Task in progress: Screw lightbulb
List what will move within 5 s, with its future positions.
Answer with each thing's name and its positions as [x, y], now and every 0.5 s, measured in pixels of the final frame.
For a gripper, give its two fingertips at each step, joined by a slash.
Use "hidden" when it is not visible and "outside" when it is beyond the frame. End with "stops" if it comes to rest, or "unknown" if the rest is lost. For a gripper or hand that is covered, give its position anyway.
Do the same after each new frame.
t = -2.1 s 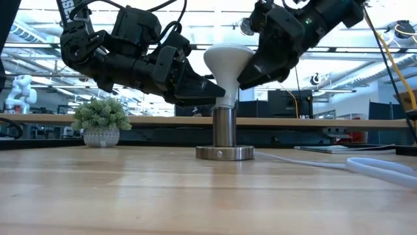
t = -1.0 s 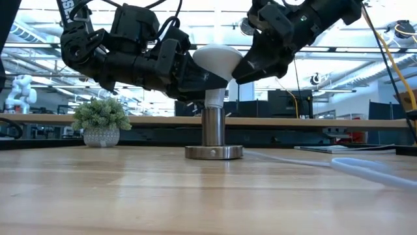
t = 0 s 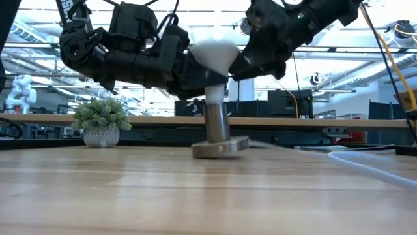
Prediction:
white light bulb: [214, 73] [213, 57] [211, 60] [210, 73] [211, 77] [210, 77] [210, 77] [211, 76] stops
metal lamp base with white cord: [219, 134] [214, 130] [211, 139] [212, 139] [213, 138] stops
robot's left gripper: [227, 83]/[228, 76] [226, 81]/[227, 75] [226, 79]/[226, 71] [220, 98]/[222, 94] [219, 98]/[221, 98] [219, 100]/[222, 96] [217, 107]/[220, 103] [217, 107]/[220, 101] [217, 108]/[219, 101] [217, 107]/[219, 100] [220, 101]/[222, 93]
robot's right gripper: [231, 70]/[234, 77] [231, 73]/[234, 78] [228, 62]/[230, 70] [228, 71]/[230, 78] [227, 76]/[230, 81] [228, 77]/[231, 82] [228, 77]/[231, 82] [228, 77]/[231, 82] [232, 82]/[235, 86] [231, 82]/[235, 86] [228, 77]/[232, 82]

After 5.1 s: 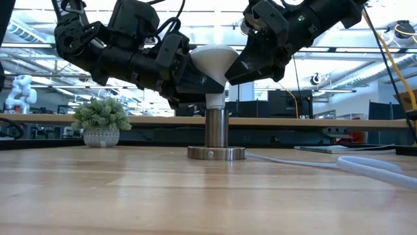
robot's right gripper: [228, 76]/[231, 81] [230, 80]/[233, 85] [233, 84]/[236, 88] stops

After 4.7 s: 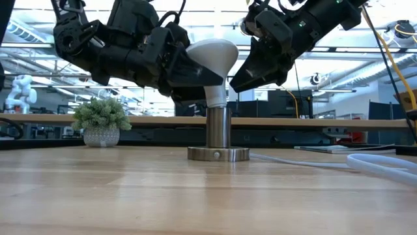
white light bulb: [213, 74] [219, 73] [218, 73] [216, 73] [217, 72] [218, 72] [218, 72] [219, 73] [220, 64] [212, 65] [210, 60]
metal lamp base with white cord: [218, 139] [220, 139] [220, 139] [220, 139] [220, 139] [220, 139] [219, 139] [213, 139] [209, 138] [202, 139] [200, 139]
robot's left gripper: [223, 94]/[222, 81] [226, 102]/[226, 90] [225, 104]/[226, 93] [224, 108]/[224, 97] [224, 106]/[225, 95] [226, 104]/[226, 92] [226, 104]/[226, 92] [226, 104]/[225, 91] [231, 90]/[232, 72] [231, 89]/[230, 74] [230, 91]/[228, 79]
robot's right gripper: [233, 85]/[236, 89] [233, 85]/[236, 89] [240, 93]/[242, 97] [237, 90]/[238, 91] [261, 71]/[261, 71] [276, 73]/[276, 73] [237, 81]/[237, 81] [230, 85]/[230, 85] [229, 83]/[229, 83] [225, 75]/[225, 75] [225, 75]/[225, 75]

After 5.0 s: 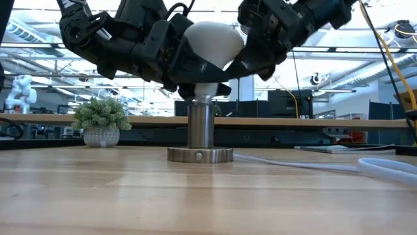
white light bulb: [210, 60] [214, 52] [207, 39] [202, 51] [202, 48] [205, 38] [219, 32] [236, 76] hidden hidden hidden
metal lamp base with white cord: [200, 139] [200, 139] [200, 139] [200, 139] [199, 139] [198, 139] [198, 139] [198, 139] [193, 139] stops
robot's left gripper: [230, 91]/[228, 79] [225, 103]/[223, 91] [216, 86]/[212, 70] [206, 102]/[203, 84] [205, 106]/[206, 85] [209, 98]/[208, 78] [215, 84]/[213, 59] [216, 82]/[215, 65] [215, 93]/[219, 81] [210, 102]/[214, 92] [204, 111]/[208, 103]
robot's right gripper: [225, 75]/[225, 75] [226, 68]/[226, 68] [215, 51]/[215, 51] [211, 76]/[211, 76] [208, 71]/[208, 71] [207, 71]/[207, 71] [221, 55]/[221, 55] [228, 66]/[228, 66] [233, 85]/[233, 85] [326, 74]/[326, 74] [406, 55]/[406, 55]

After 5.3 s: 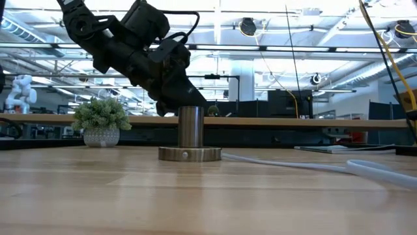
white light bulb: hidden hidden hidden hidden hidden hidden hidden [416, 147] [415, 129] hidden hidden

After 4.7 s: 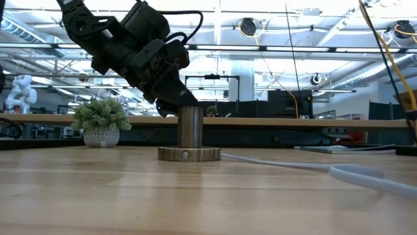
white light bulb: hidden hidden hidden [412, 131] [387, 135] [352, 124] [283, 66] [230, 52] [183, 57] [190, 78] [209, 42]
robot's left gripper: [200, 116]/[199, 108] [200, 115]/[200, 107] [200, 115]/[199, 107] [200, 115]/[198, 106] [199, 115]/[198, 106] [198, 116]/[197, 108] [204, 101]/[200, 90] [172, 32]/[166, 18] [156, 40]/[152, 30] [158, 58]/[158, 51] [152, 77]/[150, 68]
robot's right gripper: outside outside outside outside [402, 152]/outside [384, 159]/[399, 155] [280, 72]/[292, 82] [216, 82]/[226, 87] [175, 76]/[179, 81] [195, 85]/[194, 93] [217, 55]/[216, 65]

